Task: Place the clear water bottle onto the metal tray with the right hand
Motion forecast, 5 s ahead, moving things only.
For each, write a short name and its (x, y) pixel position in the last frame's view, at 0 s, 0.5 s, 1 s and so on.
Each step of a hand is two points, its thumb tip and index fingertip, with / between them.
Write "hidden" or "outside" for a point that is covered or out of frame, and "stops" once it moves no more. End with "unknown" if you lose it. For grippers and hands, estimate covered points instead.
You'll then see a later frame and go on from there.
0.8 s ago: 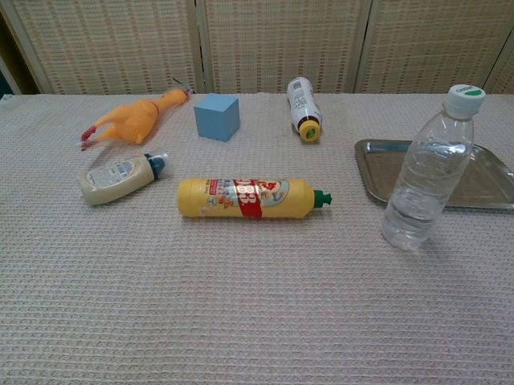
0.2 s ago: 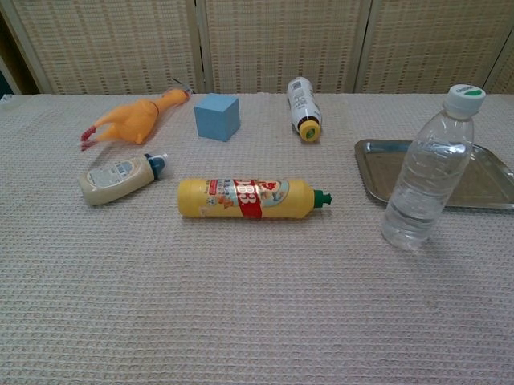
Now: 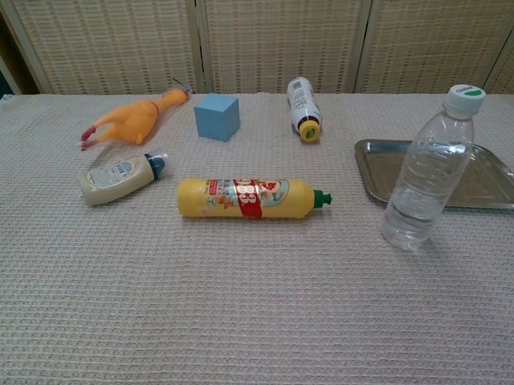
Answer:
clear water bottle: (430, 172) (430, 172) (432, 172) (448, 150) (461, 98) (422, 107) (446, 89) (439, 108) (431, 122) (407, 102) (398, 91)
black robot hand: outside (478, 178)/(451, 86) (454, 167)/(436, 118) (462, 147)/(448, 104) (466, 102)/(459, 57) (454, 85)/(436, 44) (463, 80)/(455, 33) (451, 107)/(441, 58) (448, 116)/(434, 72) (428, 84)/(408, 37) (420, 71)/(400, 24)

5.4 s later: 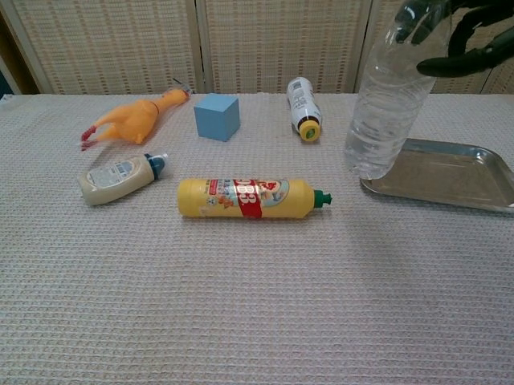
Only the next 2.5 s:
clear water bottle: (394, 85) (410, 107) (409, 124) (416, 128) (420, 129) (420, 129)
black robot hand: (417, 67)/(397, 19) (423, 95)/(408, 55) (420, 113)/(410, 81) (435, 109)/(420, 56) (464, 104)/(447, 22) outside

